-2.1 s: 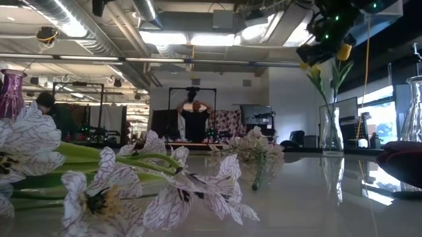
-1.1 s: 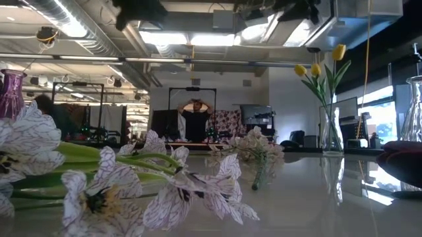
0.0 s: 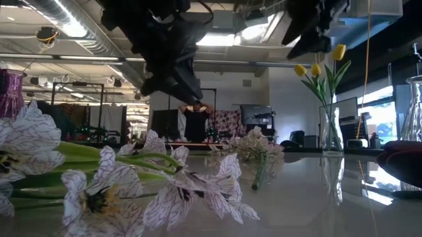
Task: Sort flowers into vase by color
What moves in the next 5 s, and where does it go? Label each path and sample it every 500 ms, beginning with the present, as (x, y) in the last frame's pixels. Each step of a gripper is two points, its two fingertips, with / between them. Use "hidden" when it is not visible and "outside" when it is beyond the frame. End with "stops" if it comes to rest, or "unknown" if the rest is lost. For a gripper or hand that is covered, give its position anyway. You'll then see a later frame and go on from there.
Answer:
bunch of small white flowers: (252, 151) (251, 152) (251, 152) (251, 153) (234, 109) hidden hidden hidden hidden hidden hidden
robot's left gripper: (195, 103)/(201, 98) (170, 118)/(180, 110) (152, 124)/(166, 116) (155, 120)/(169, 110) (158, 119)/(170, 110) (163, 117)/(176, 107) (190, 97)/(201, 85) (221, 58)/(230, 40) (232, 36)/(239, 17) stops
robot's right gripper: (282, 36)/(288, 50) (270, 70)/(290, 94) (249, 115)/(281, 134) (237, 139)/(259, 151) (231, 117)/(232, 118) outside outside outside outside outside outside

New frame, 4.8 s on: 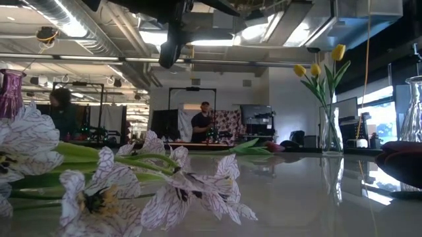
bunch of small white flowers: hidden (414, 20) (413, 30) (406, 40) (402, 45) stops
robot's left gripper: (233, 34)/(239, 14) (233, 34)/(240, 14) (233, 36)/(240, 16) (226, 27)/(231, 6) (217, 25)/(219, 5) (222, 25)/(224, 8) outside outside outside outside outside

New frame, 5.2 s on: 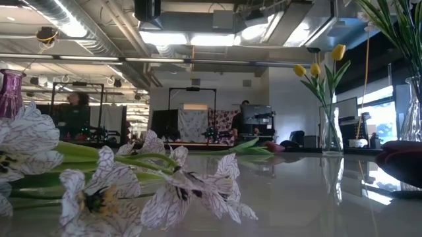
dark red tulip: (404, 163) (404, 163) (398, 162) (396, 162) (392, 162) (391, 162) (390, 162) (343, 162) stops
flower bunch with ridged green stem: (405, 195) (405, 195) hidden hidden hidden hidden (390, 200) (343, 202) hidden hidden hidden

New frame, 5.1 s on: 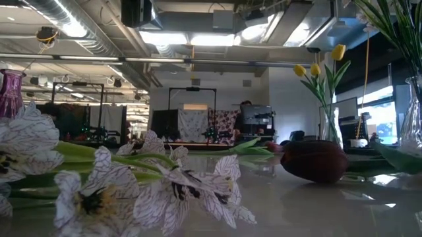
bunch of small white flowers: (401, 47) (401, 47) (402, 47) (402, 47) (404, 47) (400, 47) (397, 46) (397, 46) (395, 47) (392, 49) (391, 49)
dark red tulip: (344, 162) (346, 162) (347, 162) (348, 163) (334, 130) (367, 103) (330, 184) stops
flower bunch with ridged green stem: hidden hidden hidden hidden (400, 57) (376, 20) hidden hidden hidden (408, 26) (407, 31)
white purple-veined flowers: (106, 179) (105, 180) (103, 180) (102, 180) stops

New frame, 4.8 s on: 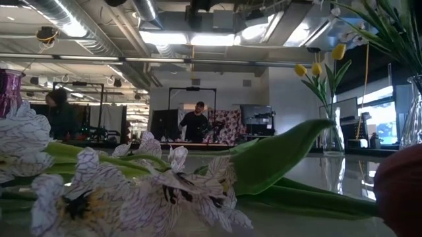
bunch of small white flowers: (392, 49) (391, 49) (395, 48) (401, 46) stops
dark red tulip: (330, 182) (330, 182) (330, 182) (330, 182) (330, 182) (330, 182) (330, 182) (329, 182) (329, 182) (334, 181) (363, 176)
flower bunch with ridged green stem: (407, 30) (407, 34) (406, 38) (406, 42) stops
white purple-veined flowers: (100, 182) (100, 182) (100, 182) (100, 182) (100, 182) (100, 182) (100, 182) (99, 183) (97, 186) (112, 164) (195, 47)
robot's left gripper: outside outside outside outside outside (227, 6)/outside outside outside outside (42, 169)/(41, 169) (193, 32)/(193, 32)

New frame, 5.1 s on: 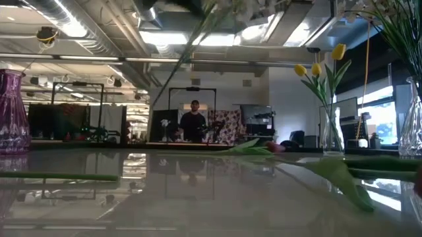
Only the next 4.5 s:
robot's left gripper: (202, 18)/(202, 18) outside outside outside outside outside outside outside outside outside

